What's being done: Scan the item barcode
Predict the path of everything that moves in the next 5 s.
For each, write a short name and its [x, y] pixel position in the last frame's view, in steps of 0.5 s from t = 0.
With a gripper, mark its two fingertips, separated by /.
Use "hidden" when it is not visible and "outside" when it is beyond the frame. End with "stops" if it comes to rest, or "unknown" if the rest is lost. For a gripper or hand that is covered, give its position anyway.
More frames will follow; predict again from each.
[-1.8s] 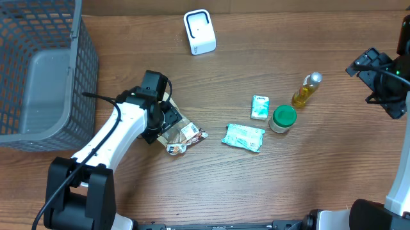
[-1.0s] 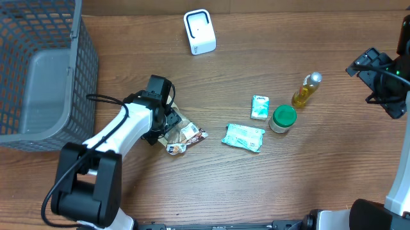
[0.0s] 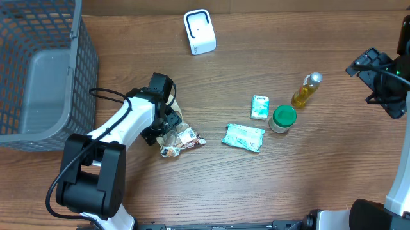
brown and clear snack bag: [173, 127] [174, 127] [174, 127] [174, 126] [173, 123] [170, 112] [166, 80] [163, 49] [153, 10] [176, 1] [195, 2]
robot's left gripper: [155, 139]/[172, 125] [151, 131]/[174, 115] [151, 131]/[175, 114] [156, 138]/[176, 123] [162, 134]/[171, 128] [163, 116]/[170, 112] [159, 91]/[167, 89] [151, 47]/[160, 45] outside outside outside

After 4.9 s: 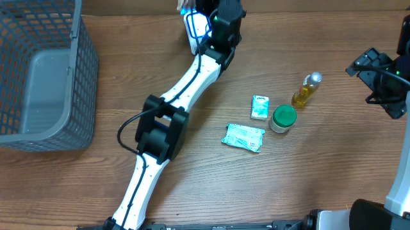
brown and clear snack bag: [194, 2] [196, 2] [199, 5] [203, 16] [221, 70] [225, 115] [222, 133] stops
robot's left gripper: outside outside outside outside/[210, 2] [211, 52]/[218, 56] [211, 116]/[218, 118] [207, 127]/[232, 130] [202, 106]/[232, 104] [153, 89]/[185, 85] stops

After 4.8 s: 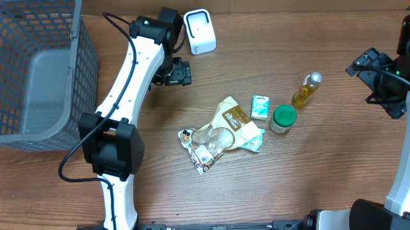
robot's right gripper: [354, 73]/[383, 102] [354, 73]/[383, 102] [354, 73]/[383, 102] [354, 73]/[383, 102] [354, 73]/[383, 102] [354, 73]/[383, 102] [355, 73]/[385, 102] [382, 86]/outside [394, 108]/outside [371, 110]/[406, 139] [371, 119]/[406, 146]

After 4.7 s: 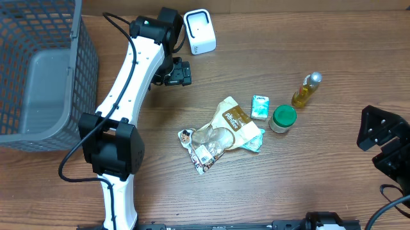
robot's right gripper: [368, 110]/[404, 139] [360, 133]/[395, 159] [332, 160]/[365, 185] [318, 171]/[350, 194] [317, 161]/[348, 183] [314, 130]/[339, 145] [309, 119]/[334, 117] [299, 127]/[330, 117] [283, 130]/[314, 123] stops

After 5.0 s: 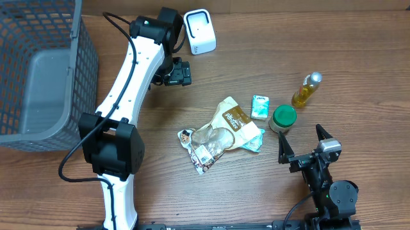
robot's left gripper: [151, 88]/[182, 84] [151, 88]/[182, 84] [151, 88]/[182, 84] [151, 88]/[182, 84] [151, 88]/[182, 84] [151, 87]/[182, 84] [143, 77]/[178, 72] [142, 73]/[177, 67] [137, 75]/[173, 70] [135, 81]/[171, 76] [137, 80]/[172, 76]

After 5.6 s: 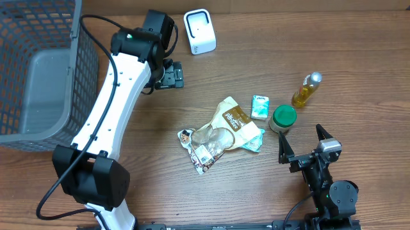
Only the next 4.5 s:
robot's left gripper: [140, 87]/[174, 83] [145, 95]/[176, 91] [149, 100]/[179, 96] [149, 109]/[178, 104] [133, 133]/[162, 125] [128, 143]/[156, 135] [127, 143]/[155, 135] [126, 145]/[154, 139] [125, 147]/[153, 142] [120, 145]/[150, 142]

